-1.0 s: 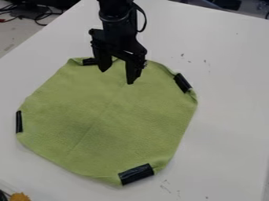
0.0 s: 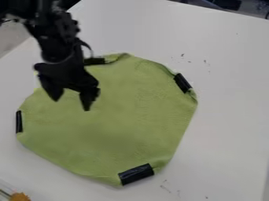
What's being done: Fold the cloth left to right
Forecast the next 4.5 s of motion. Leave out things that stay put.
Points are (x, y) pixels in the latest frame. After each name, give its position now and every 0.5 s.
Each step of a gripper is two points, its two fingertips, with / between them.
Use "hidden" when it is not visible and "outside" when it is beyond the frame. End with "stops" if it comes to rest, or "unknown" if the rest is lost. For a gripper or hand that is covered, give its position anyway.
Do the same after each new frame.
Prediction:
green cloth: (108, 118) (108, 118) (107, 118) (106, 119) (94, 121) (87, 123) (106, 116) (124, 107) (142, 112) (147, 112)
black robot gripper: (56, 101)/(87, 111) (22, 111)/(53, 118) (3, 122)/(31, 127) (6, 135)/(23, 138) outside outside (50, 74)/(56, 77) (121, 60)/(126, 64) (152, 61)/(161, 66) (158, 65)/(175, 74)

